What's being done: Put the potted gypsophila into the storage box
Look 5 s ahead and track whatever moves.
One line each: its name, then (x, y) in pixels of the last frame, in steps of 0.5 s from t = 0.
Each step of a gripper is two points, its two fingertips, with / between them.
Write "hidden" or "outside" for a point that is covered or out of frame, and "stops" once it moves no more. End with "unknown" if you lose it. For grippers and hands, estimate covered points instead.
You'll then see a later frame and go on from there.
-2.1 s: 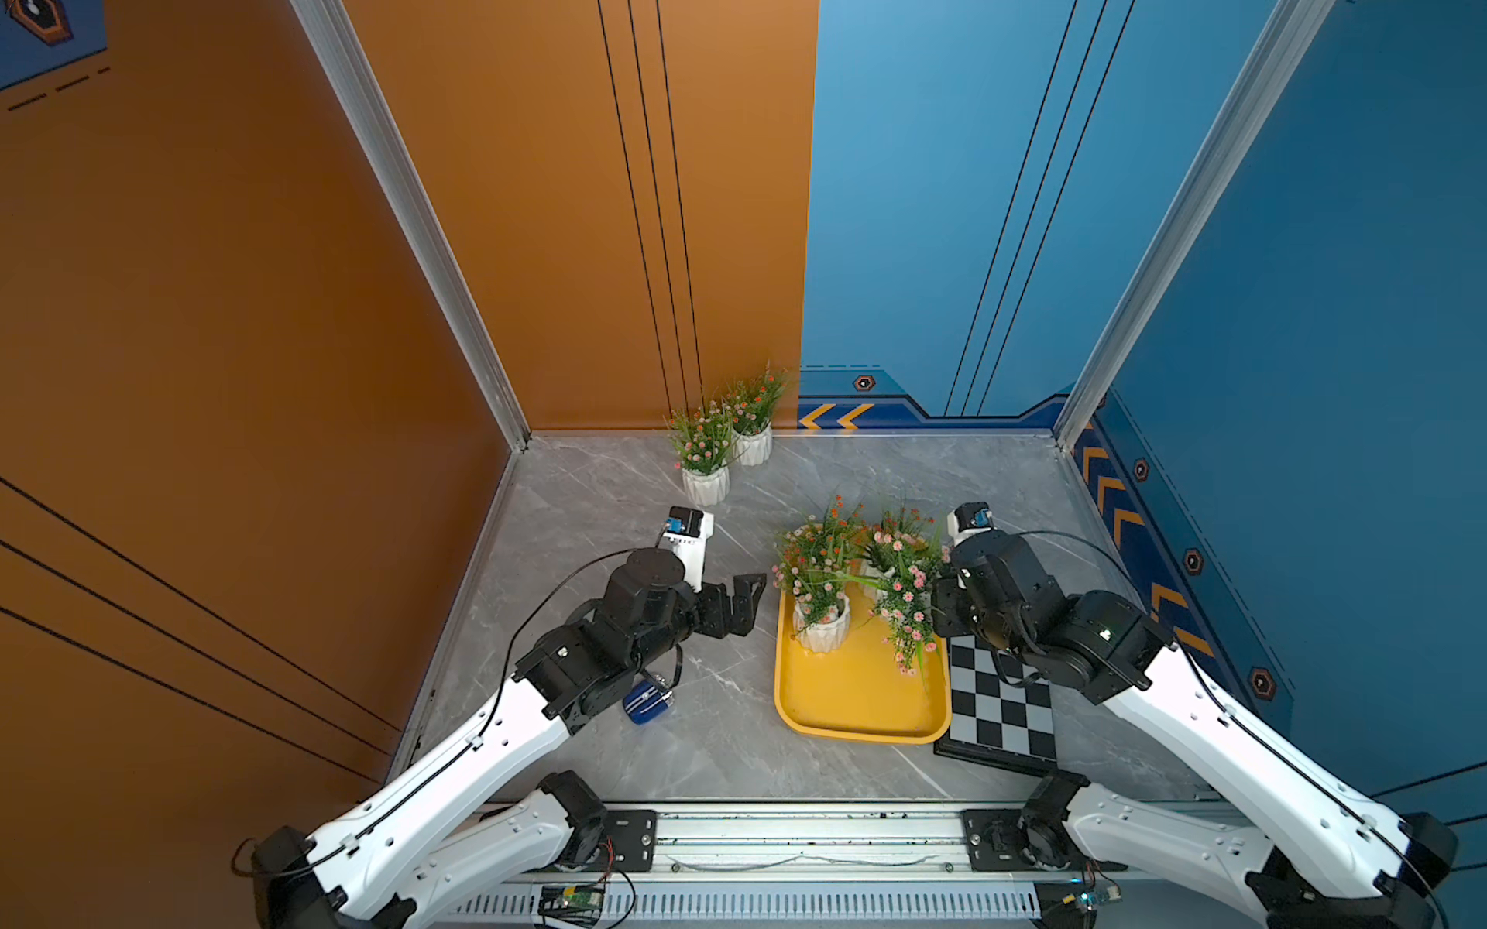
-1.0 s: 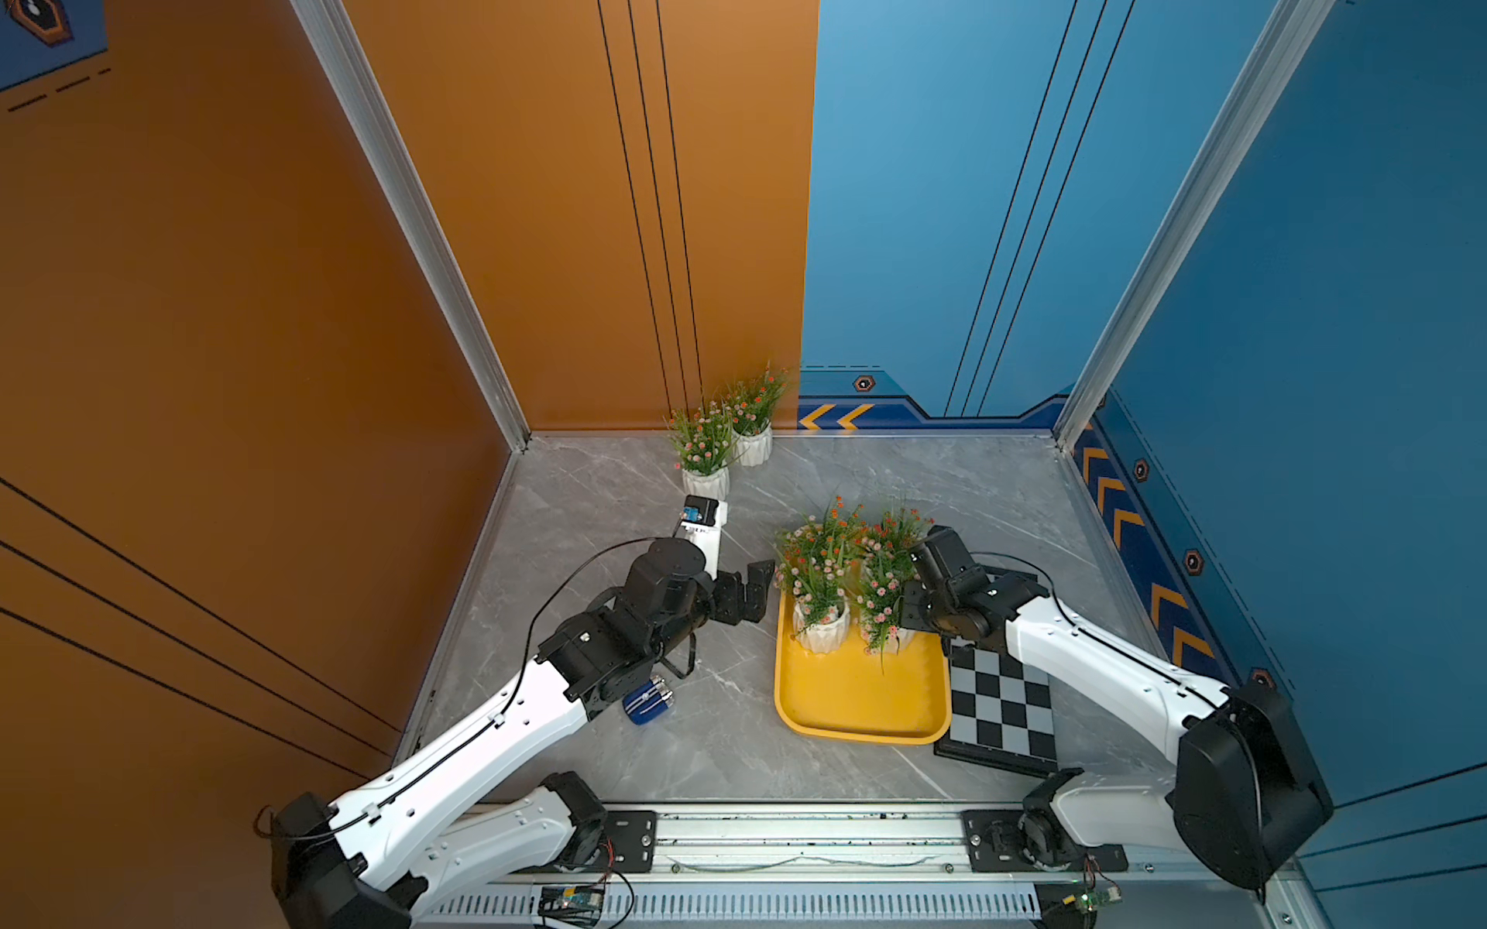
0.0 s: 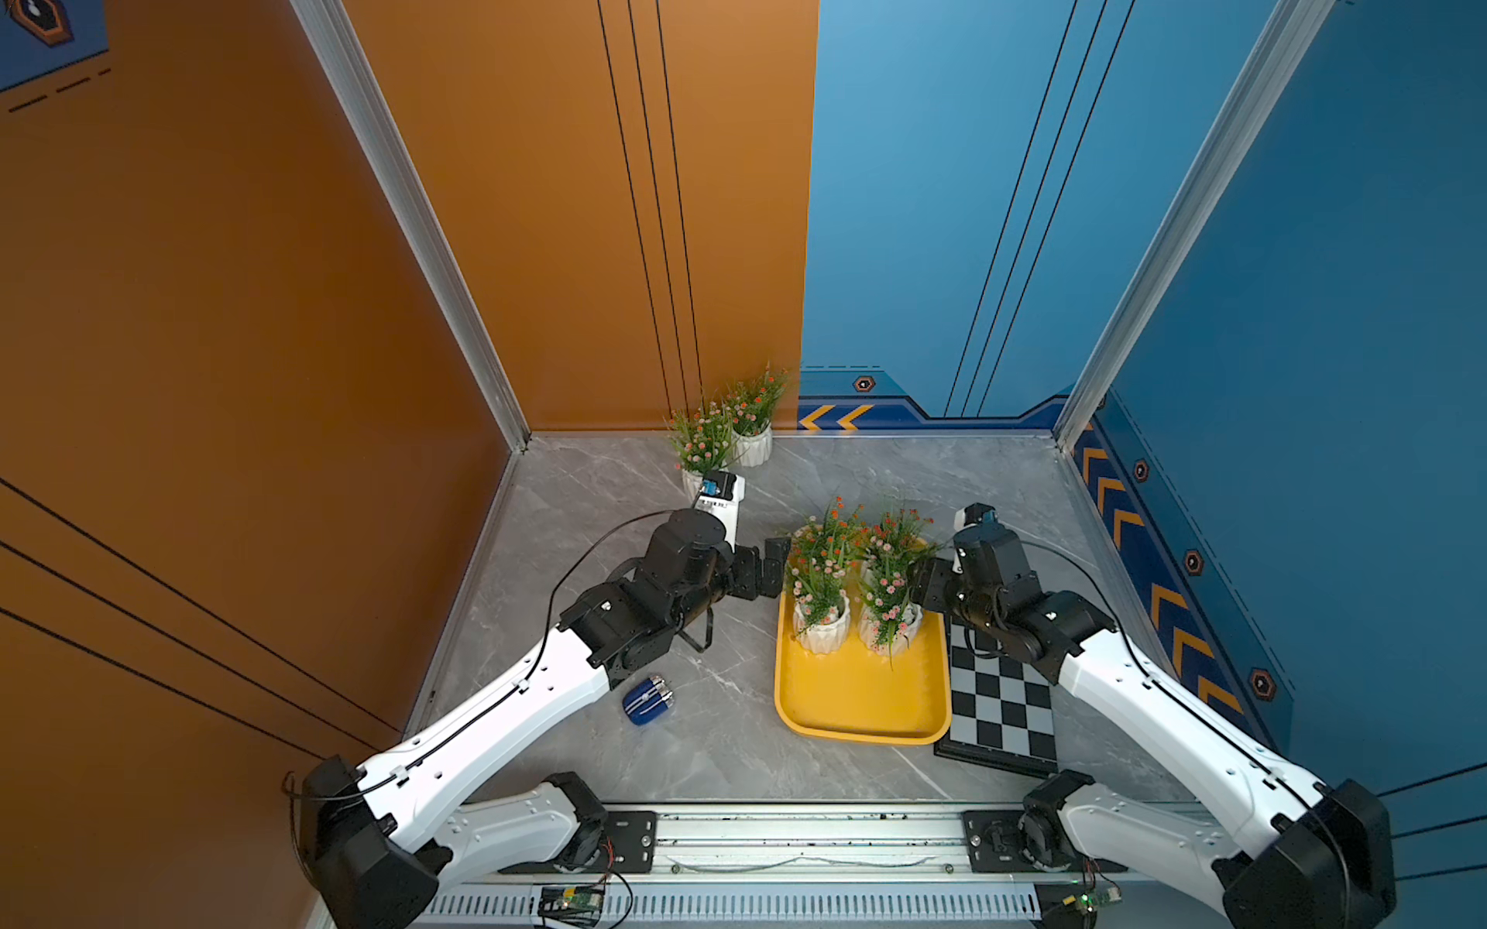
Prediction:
pink gypsophila in white pot: (704, 455) (704, 455) (704, 455) (704, 455) (704, 455) (704, 455) (704, 455) (704, 455) (704, 455) (718, 458) (771, 485)
robot's left gripper: (726, 529)/(788, 542) (747, 541)/(809, 555) (743, 548)/(807, 555) (704, 528)/(768, 527) (664, 508)/(726, 502) (625, 507)/(684, 494) (610, 520)/(666, 504) (635, 505)/(674, 479) (664, 466)/(683, 436) (702, 462)/(719, 436) (756, 491)/(772, 466)
robot's right gripper: (909, 570)/(947, 579) (927, 565)/(974, 576) (933, 569)/(985, 580) (912, 529)/(972, 539) (853, 468)/(913, 471) (773, 451)/(824, 447) (741, 473)/(781, 471) (730, 483)/(772, 484) (749, 472)/(793, 473) (783, 474)/(825, 478) (799, 471)/(840, 476)

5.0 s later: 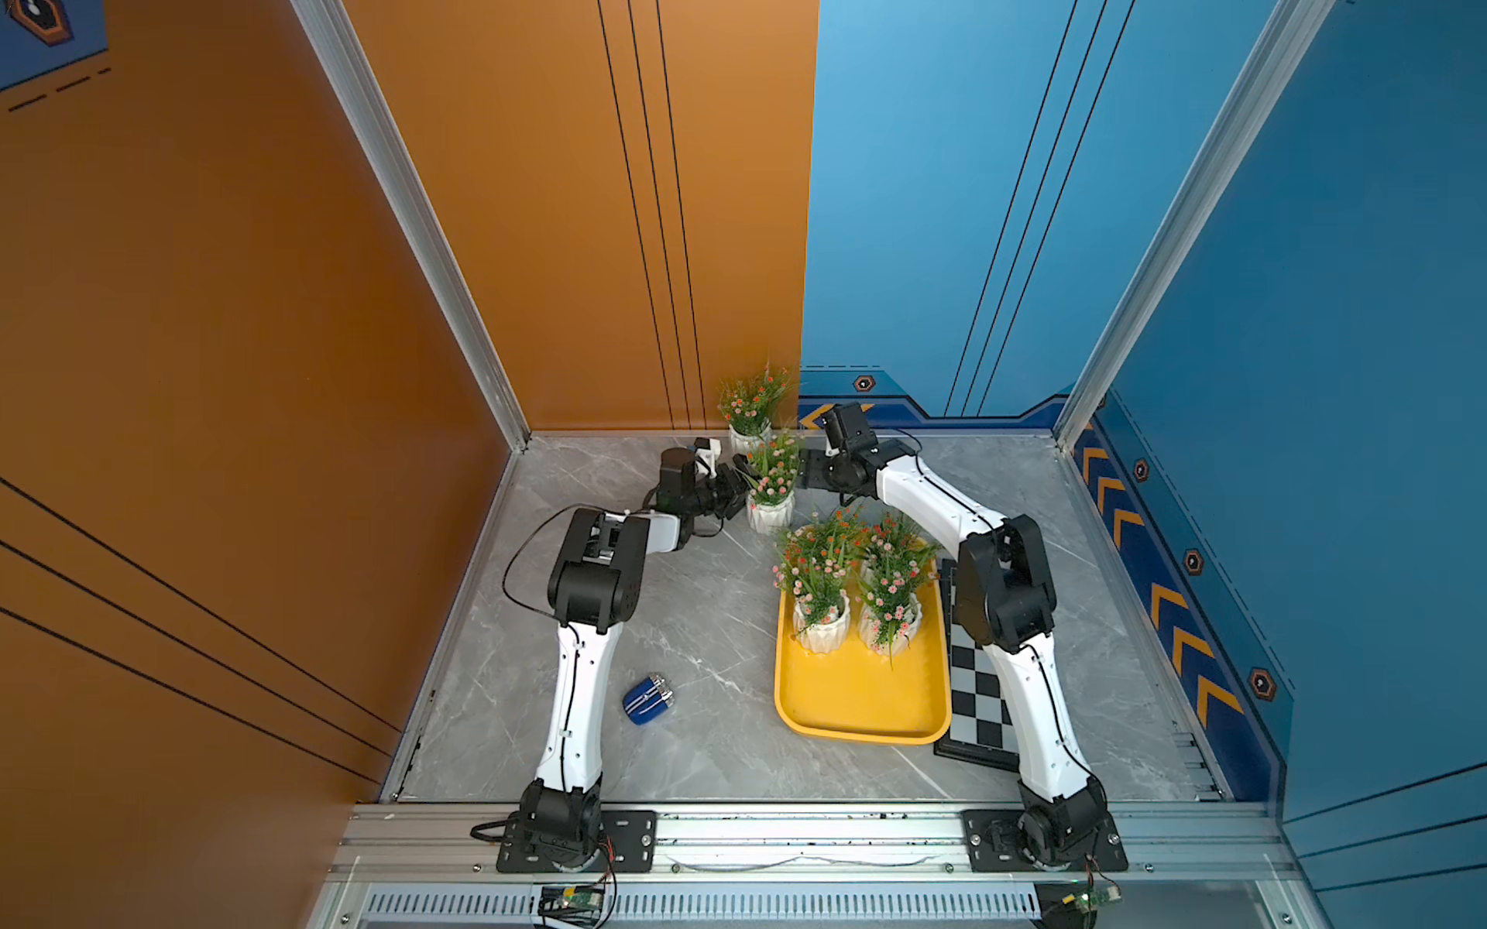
robot's left gripper: (756, 491)/(772, 466) (688, 481)/(702, 452) (694, 493)/(713, 468) (696, 514)/(723, 493) (700, 513)/(735, 499) (717, 517)/(759, 513) (711, 518)/(759, 520) (704, 522)/(754, 526) (700, 525)/(751, 529) (688, 522)/(741, 526) (685, 521)/(738, 524)
robot's right gripper: (799, 471)/(839, 476) (808, 472)/(845, 476) (808, 486)/(838, 490) (793, 494)/(824, 498) (788, 488)/(818, 492) (777, 496)/(806, 498) (779, 496)/(796, 497) (779, 492)/(785, 493) (781, 492)/(786, 492) (790, 490)/(795, 490) (792, 473)/(796, 473)

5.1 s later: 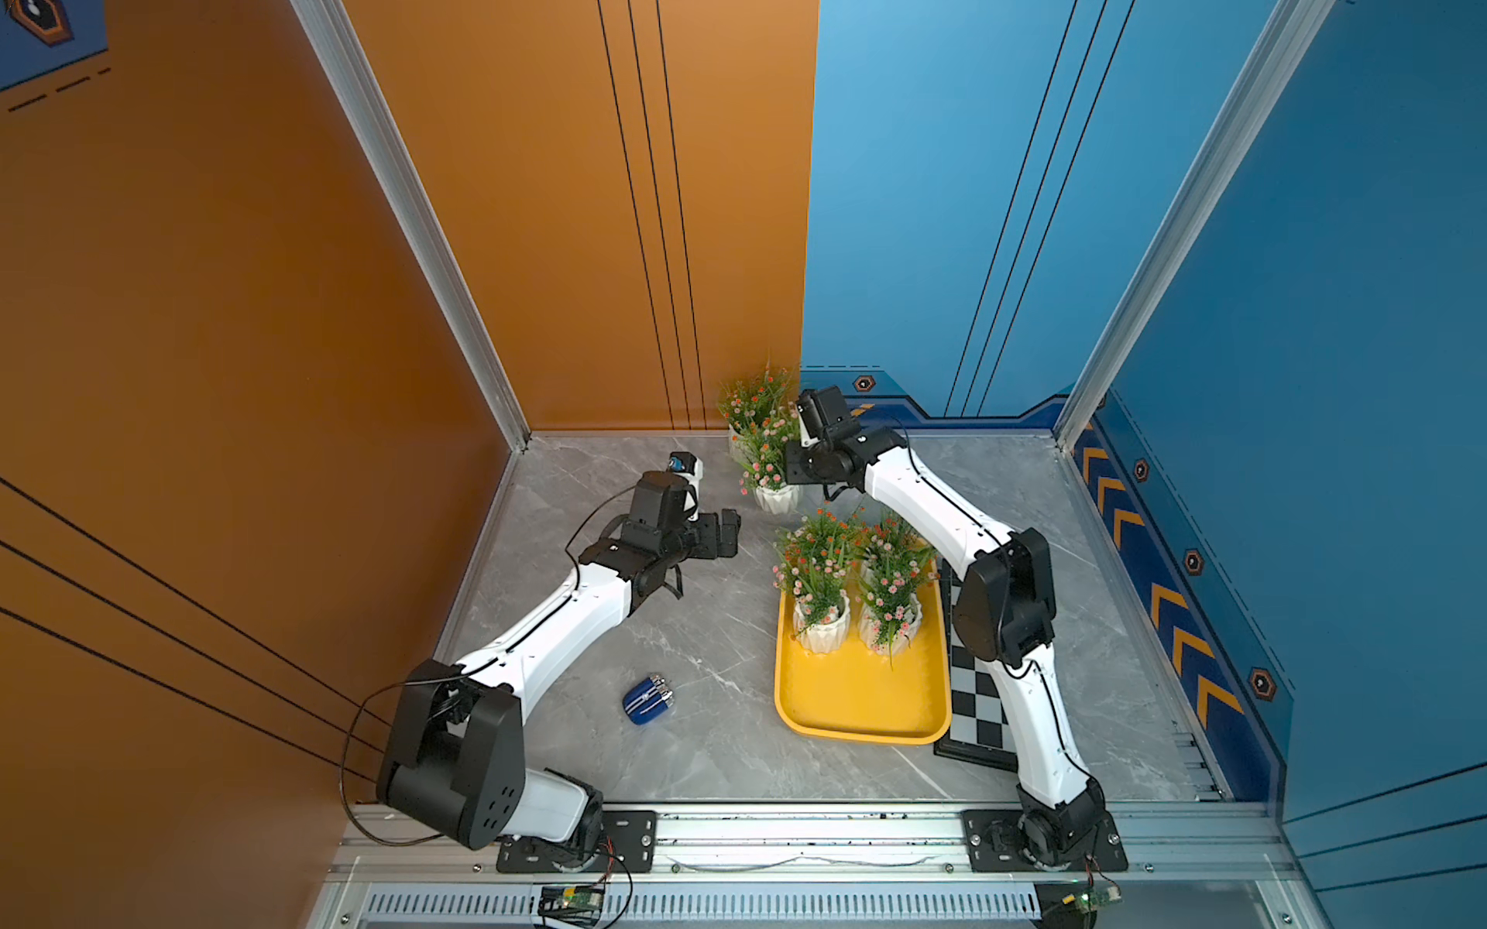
pink gypsophila in white pot: (774, 460) (783, 420) (832, 488) (834, 610) (829, 662) stops
robot's left gripper: (686, 518)/(740, 521) (698, 515)/(758, 527) (696, 565)/(757, 591) (688, 618)/(746, 644) (688, 621)/(747, 648) (681, 619)/(741, 644) (679, 617)/(740, 641) (683, 603)/(744, 622) (685, 543)/(742, 545) (696, 475)/(736, 456) (714, 438)/(738, 412)
robot's right gripper: (793, 464)/(797, 464) (807, 429)/(812, 428) (850, 494)/(856, 493) (860, 617)/(866, 615) (850, 652)/(855, 650) (843, 657)/(848, 656) (834, 655)/(850, 654) (836, 633)/(872, 629) (845, 577)/(892, 566) (863, 506)/(922, 501) (865, 486)/(920, 487)

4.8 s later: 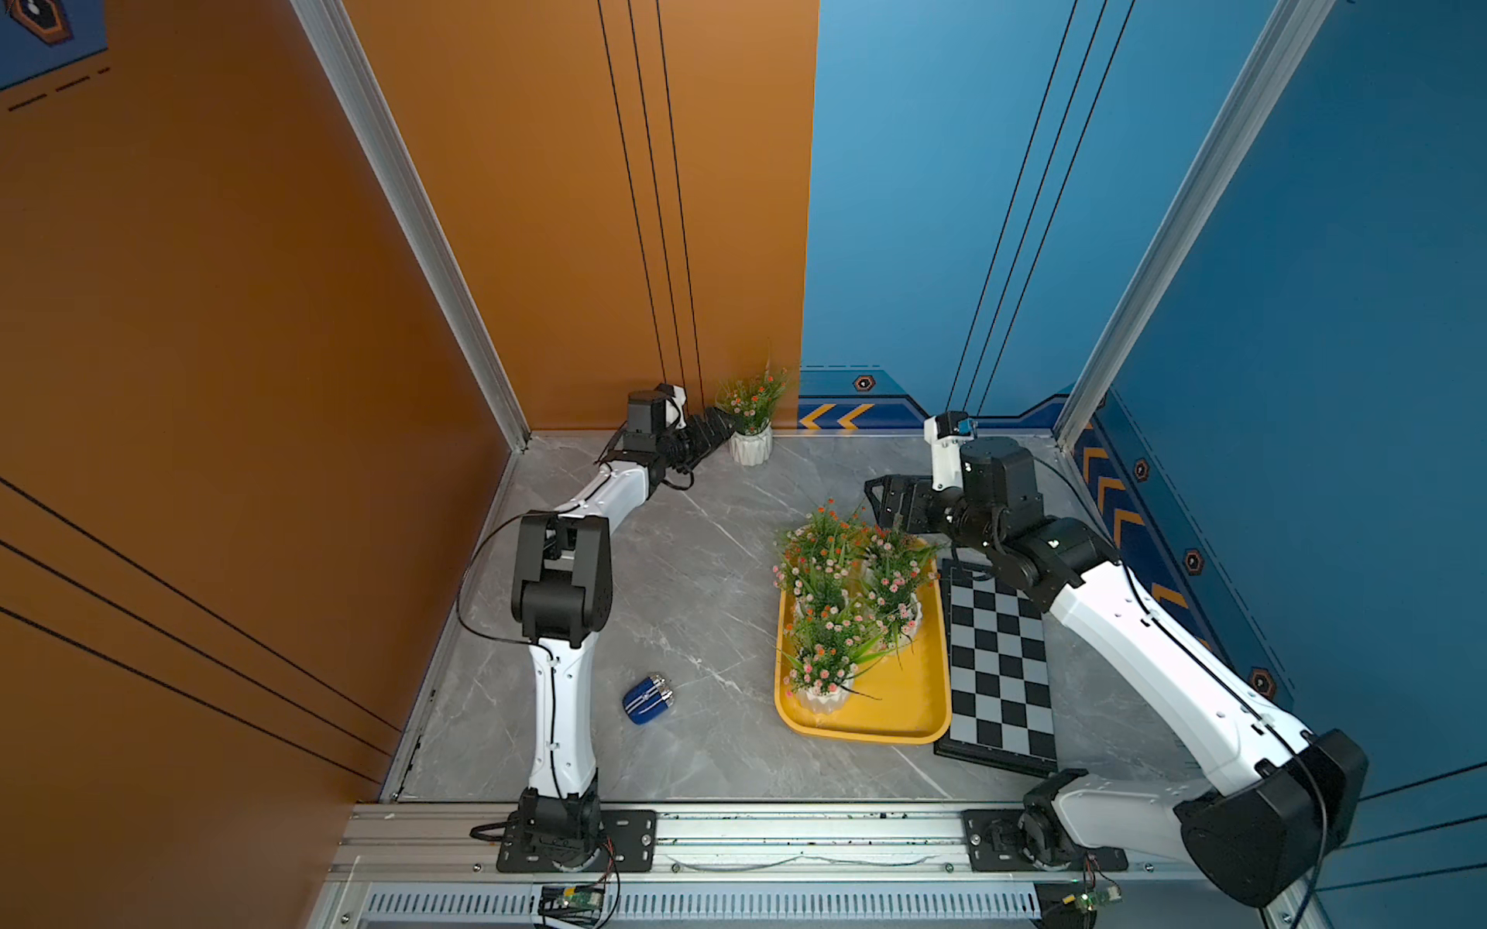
orange-red gypsophila in white pot: (750, 418) (750, 418) (789, 434) (844, 459) (873, 472) (881, 476) (881, 476) (882, 476) (901, 471) (954, 452) (977, 499)
robot's left gripper: (710, 444)/(738, 420) (717, 433)/(736, 405) (738, 427)/(755, 402) (811, 460)/(829, 440) (849, 480)/(871, 459) (824, 458)/(848, 437) (811, 457)/(839, 438) (813, 449)/(842, 433) (817, 444)/(851, 435) (839, 455)/(886, 468) (857, 502)/(910, 538)
robot's right gripper: (867, 487)/(923, 486) (865, 481)/(918, 485) (870, 482)/(920, 489) (892, 468)/(933, 483) (897, 481)/(927, 496) (897, 484)/(919, 497) (891, 482)/(906, 490) (902, 480)/(908, 483) (913, 484)/(918, 486) (979, 439)/(984, 441) (1000, 498)/(1007, 500)

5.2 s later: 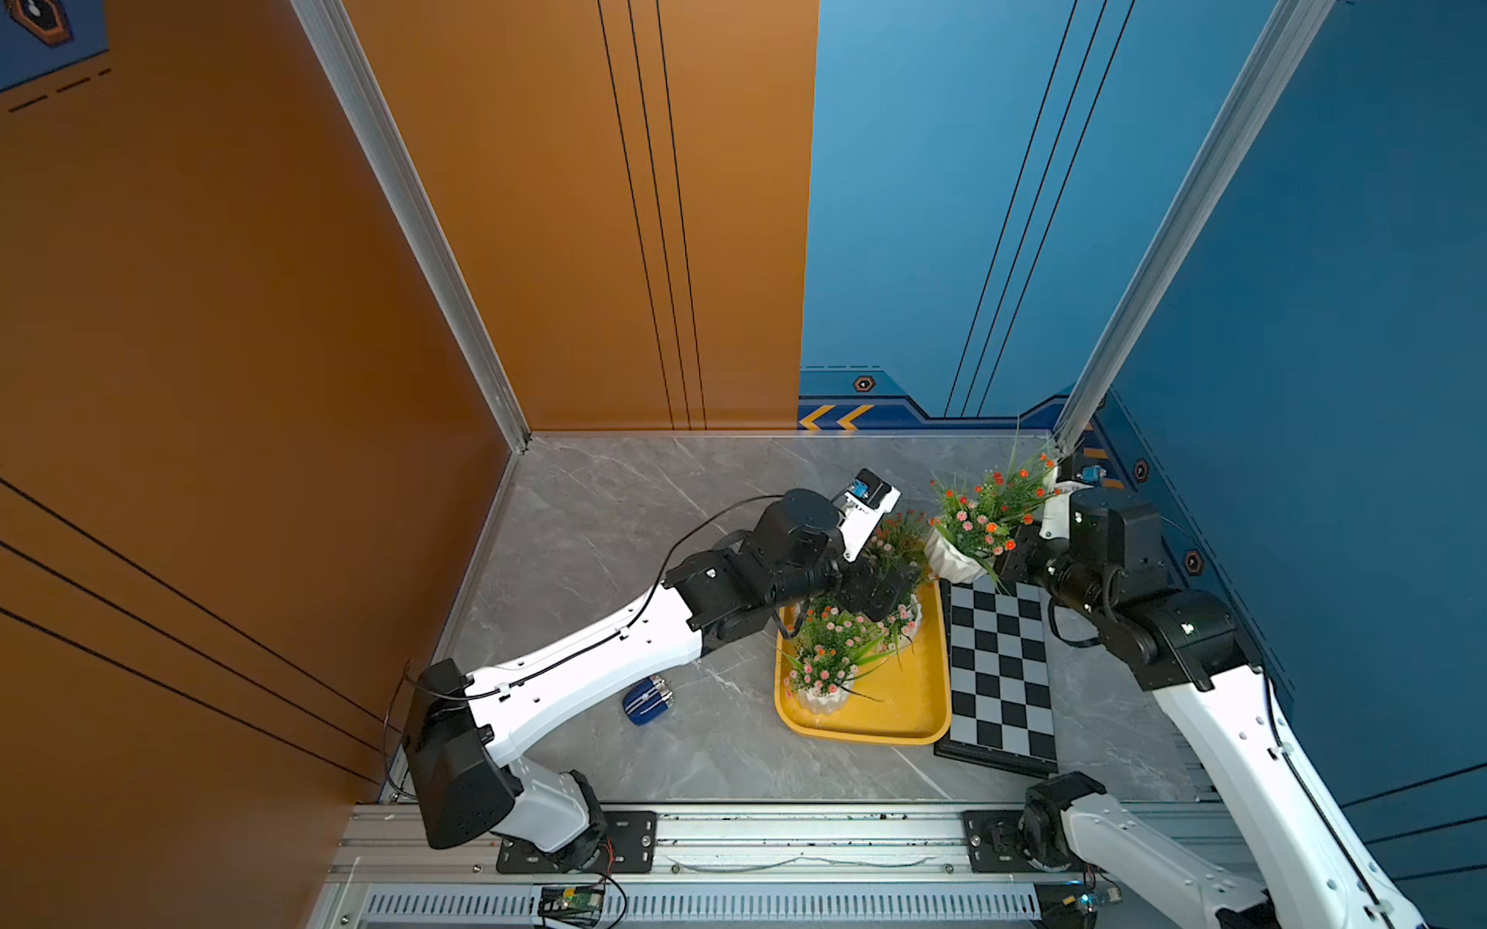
orange-red gypsophila in white pot: (981, 525) (969, 639) (978, 664) (990, 661) (937, 660) (898, 664) stops
robot's left gripper: (865, 528)/(918, 573) (841, 587)/(896, 645) (803, 589)/(862, 642) (812, 592)/(871, 644) (810, 587)/(871, 638) (786, 579)/(850, 627) (780, 587)/(843, 632) (777, 587)/(841, 632) (736, 562)/(801, 594) (624, 542)/(688, 543) (563, 573)/(623, 563)
robot's right gripper: (997, 528)/(1004, 529) (982, 640)/(989, 641) (987, 669)/(994, 669) (1035, 658)/(1043, 659) (948, 655)/(955, 655) (919, 667)/(925, 667) (919, 667)/(925, 668) (913, 658)/(943, 664) (966, 592)/(1028, 614) (1035, 564)/(1101, 597) (1065, 570)/(1127, 609)

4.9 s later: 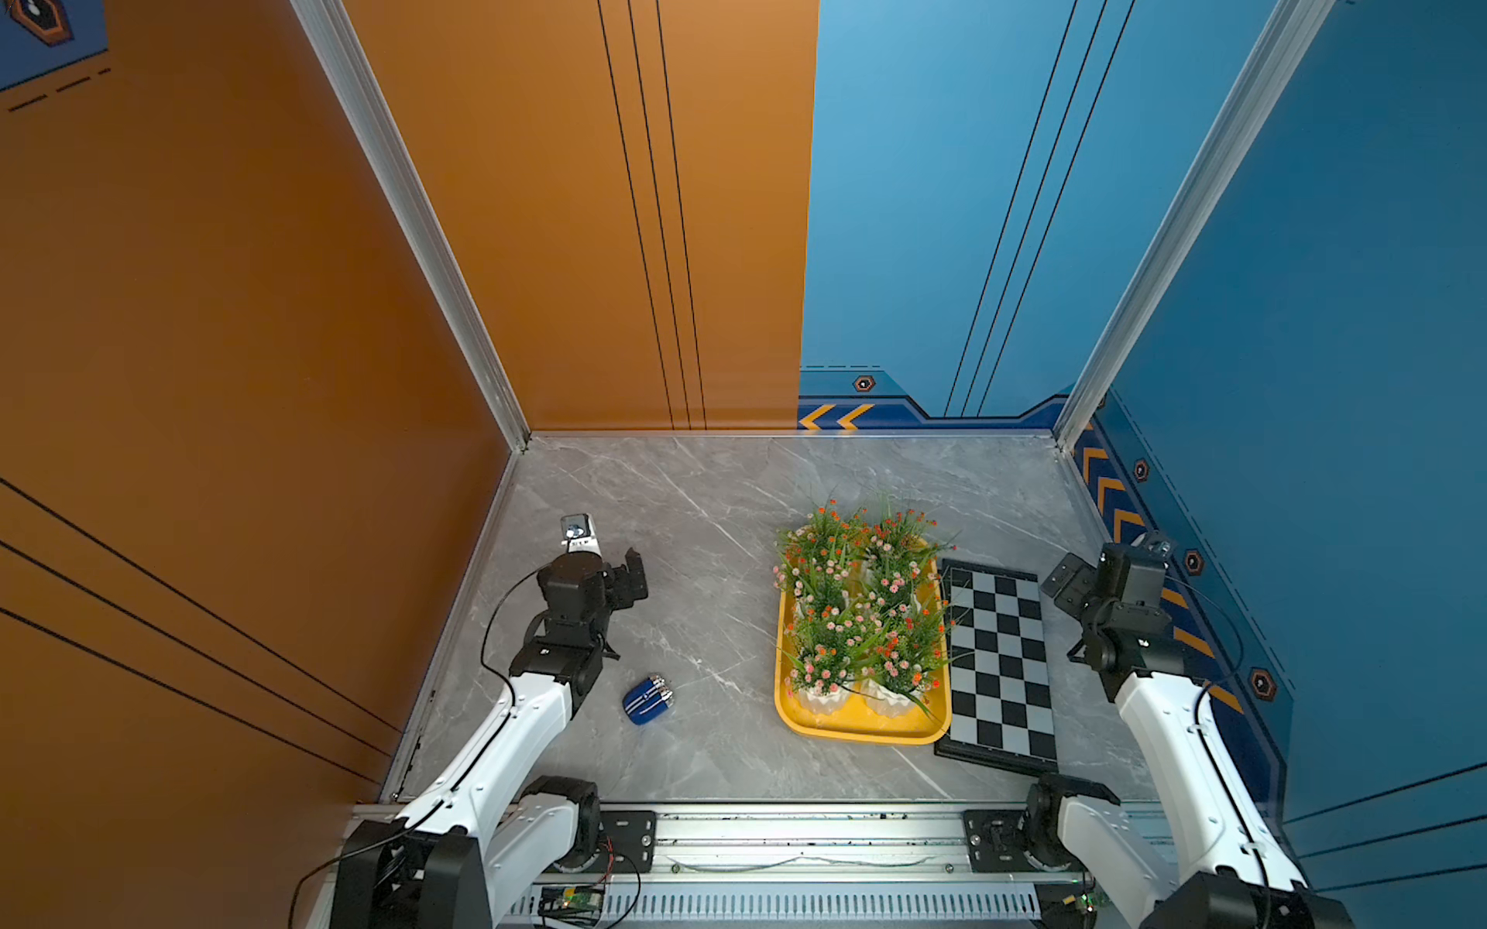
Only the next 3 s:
robot's right gripper: (1067, 568)/(1130, 608) (1060, 572)/(1118, 611) (1024, 566)/(1083, 593) (968, 560)/(1027, 569) stops

